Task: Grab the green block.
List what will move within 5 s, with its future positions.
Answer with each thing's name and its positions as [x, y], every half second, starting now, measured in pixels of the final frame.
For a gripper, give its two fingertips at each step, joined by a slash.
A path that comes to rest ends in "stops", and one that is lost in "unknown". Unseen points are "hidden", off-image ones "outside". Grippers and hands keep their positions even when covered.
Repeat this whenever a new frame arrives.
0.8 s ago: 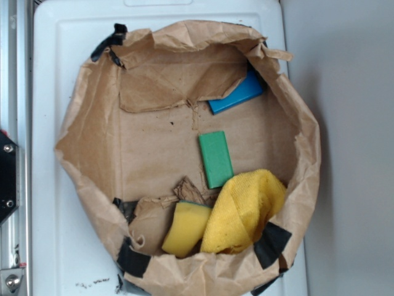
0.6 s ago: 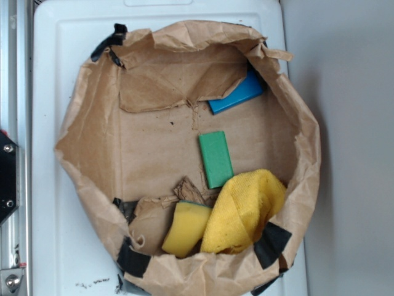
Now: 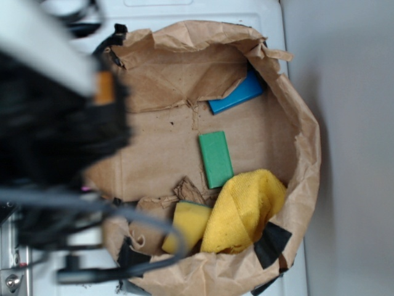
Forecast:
black robot gripper: [58, 145]/[77, 179] [102, 130]/[123, 161] [188, 111]/[212, 136] [174, 101]/[198, 126] [160, 92]/[184, 117] [146, 82]/[170, 108] [150, 108]/[176, 133] [142, 117]/[168, 142] [141, 130]/[169, 153] [147, 146]/[175, 168] [151, 157]/[180, 178]

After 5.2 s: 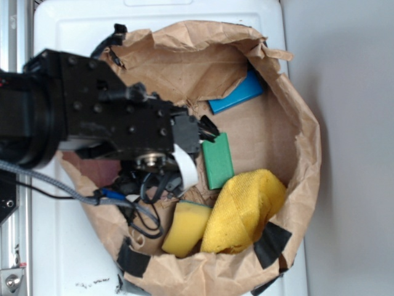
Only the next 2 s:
green block: [218, 161] [219, 161] [222, 160] [229, 157] [238, 153]
yellow cloth: [243, 212] [242, 212] [240, 212] [251, 209] [251, 208]
yellow sponge: [187, 229] [186, 229] [183, 229] [201, 239] [201, 239]
black robot gripper: [151, 159]/[181, 179] [187, 148]/[216, 167] [215, 140]/[245, 158] [208, 127]/[238, 146] [216, 121]/[246, 140]

